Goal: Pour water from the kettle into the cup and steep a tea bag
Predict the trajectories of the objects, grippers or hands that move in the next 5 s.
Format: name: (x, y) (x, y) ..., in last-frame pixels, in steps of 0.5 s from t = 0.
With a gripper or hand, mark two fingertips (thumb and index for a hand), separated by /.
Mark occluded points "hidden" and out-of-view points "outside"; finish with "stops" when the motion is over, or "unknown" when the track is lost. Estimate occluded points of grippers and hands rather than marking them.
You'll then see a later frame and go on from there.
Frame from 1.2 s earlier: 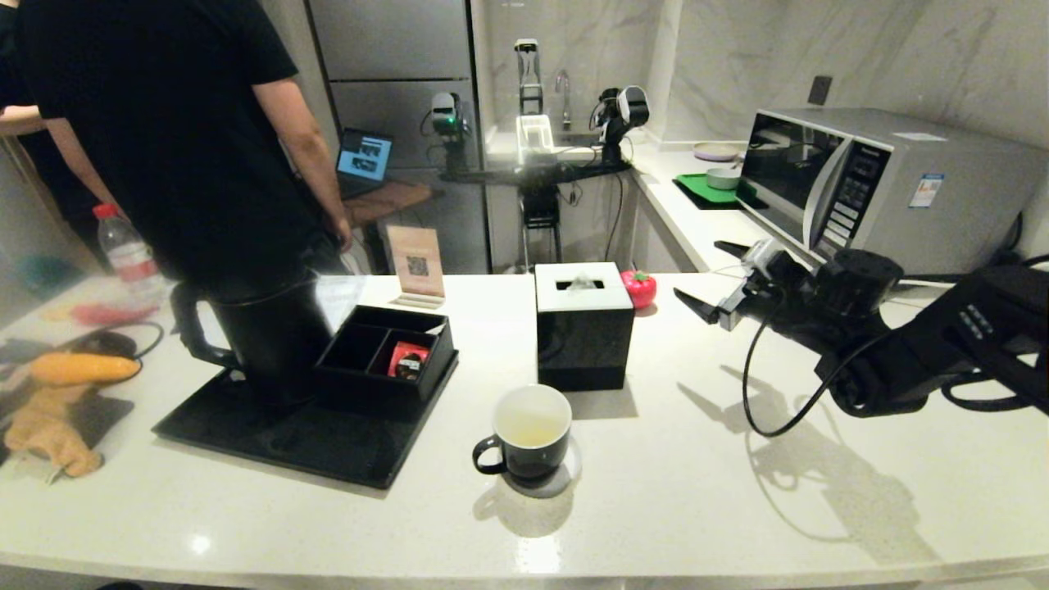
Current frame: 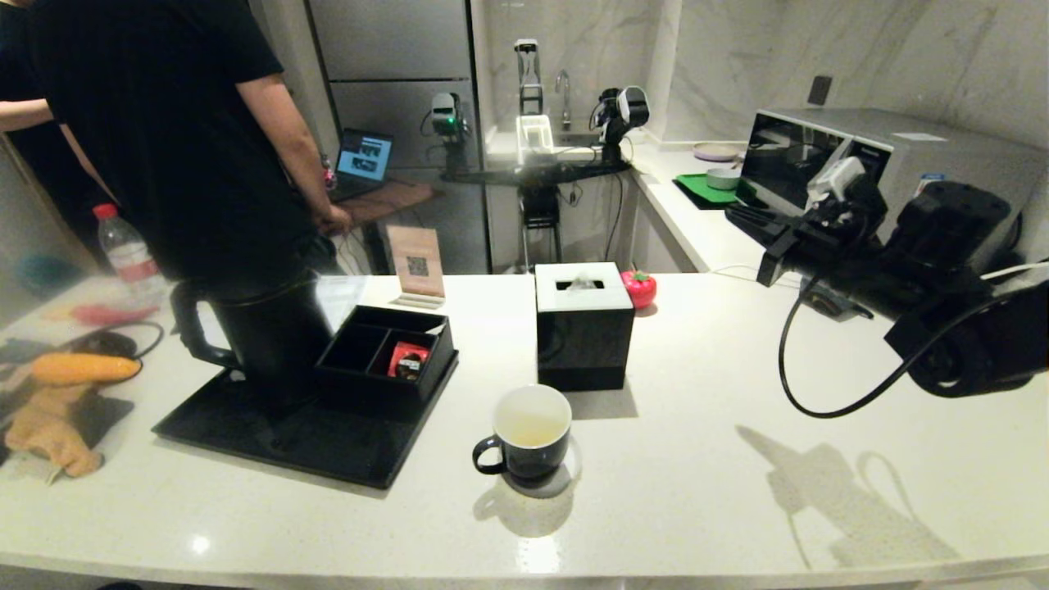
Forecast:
standing person's right hand: (351, 221)/(341, 234) (350, 221)/(340, 233) (346, 220)/(337, 233) (345, 220)/(337, 233) (349, 217)/(340, 230) (343, 219)/(335, 232) (344, 218)/(336, 231) (341, 219)/(334, 231) (339, 221)/(334, 234) (355, 233)/(348, 247) (372, 247)/(364, 262)
robot's right gripper: (743, 199)/(744, 198) (784, 167)/(786, 166) (813, 153)/(814, 152) (789, 160)/(790, 159) (701, 149)/(702, 149) (670, 120)/(671, 119) (621, 152)/(622, 152) (587, 212)/(588, 211) (587, 237)/(588, 237) (593, 254)/(595, 254) (591, 263)/(592, 263)

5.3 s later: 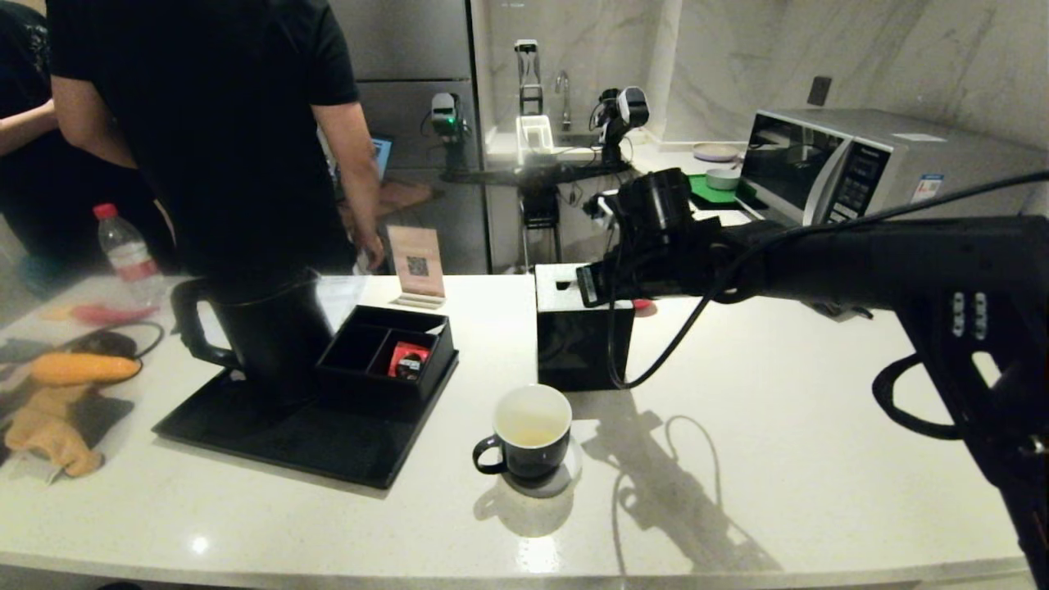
standing person's right hand: (382, 254)/(372, 270) (376, 256)/(366, 273) (371, 250)/(360, 267) (339, 152)/(329, 150) (318, 85)/(308, 70) outside (446, 118)/(439, 103) outside outside outside outside
standing person's left hand: outside outside outside outside outside outside outside outside outside (538, 246)/(523, 260) (598, 264)/(582, 275)
seated person's right hand: outside outside outside outside outside outside outside (323, 221)/(331, 227) (355, 226)/(368, 221) (354, 226)/(368, 227) (359, 226)/(372, 231)
robot's right gripper: (590, 266)/(591, 266) (589, 270)/(590, 270) (589, 261)/(590, 261) (597, 237)/(598, 236) (650, 234)/(651, 233) (796, 322)/(797, 322) (953, 418)/(955, 418) outside outside outside outside

